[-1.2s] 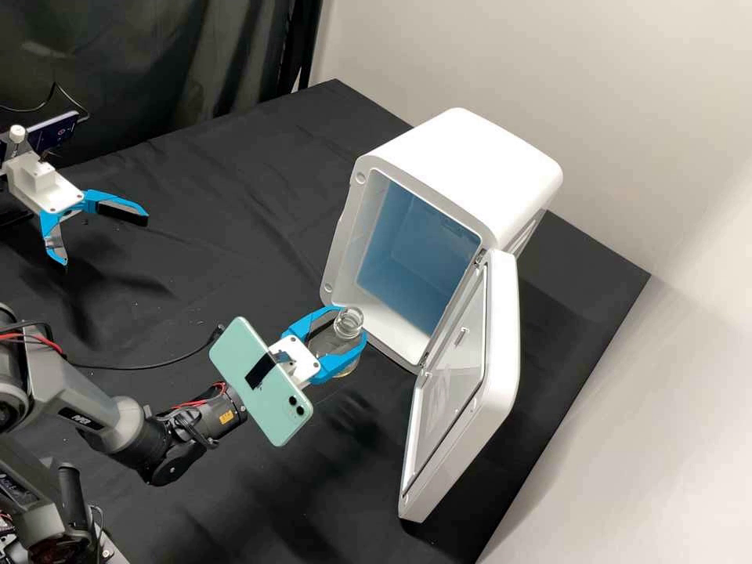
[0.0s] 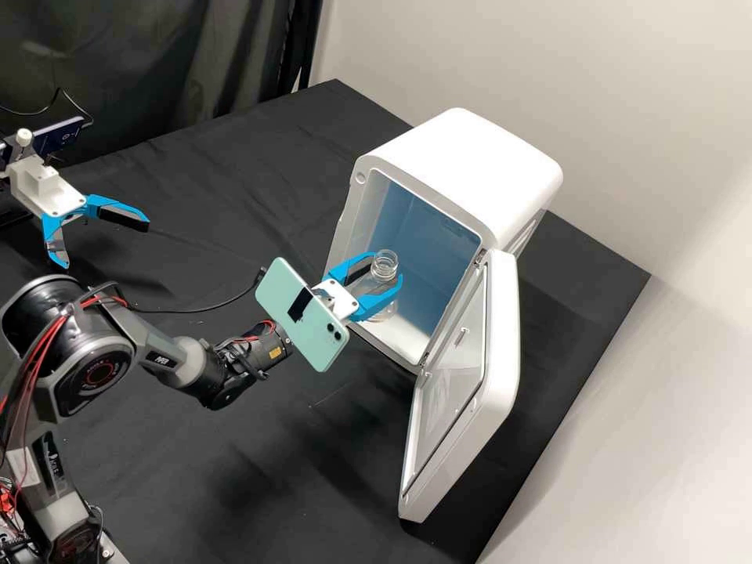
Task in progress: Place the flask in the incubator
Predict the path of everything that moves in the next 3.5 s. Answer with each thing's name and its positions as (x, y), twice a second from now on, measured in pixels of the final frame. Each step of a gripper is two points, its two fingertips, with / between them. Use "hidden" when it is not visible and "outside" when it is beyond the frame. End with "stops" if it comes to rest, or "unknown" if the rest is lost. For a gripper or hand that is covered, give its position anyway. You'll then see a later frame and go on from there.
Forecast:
clear glass flask: (378, 288) (386, 277) (394, 265) (399, 264) (403, 268) (407, 273) (413, 277) (415, 277)
left gripper: (148, 227)/(66, 268) (148, 231)/(64, 272) (147, 236)/(63, 276) (146, 239)/(61, 279) stops
right gripper: (375, 255)/(401, 279) (384, 245)/(409, 266) (393, 234)/(416, 253) (398, 234)/(420, 251) (400, 239)/(422, 256) (404, 245)/(425, 261) (412, 250)/(434, 265) (415, 249)/(436, 264)

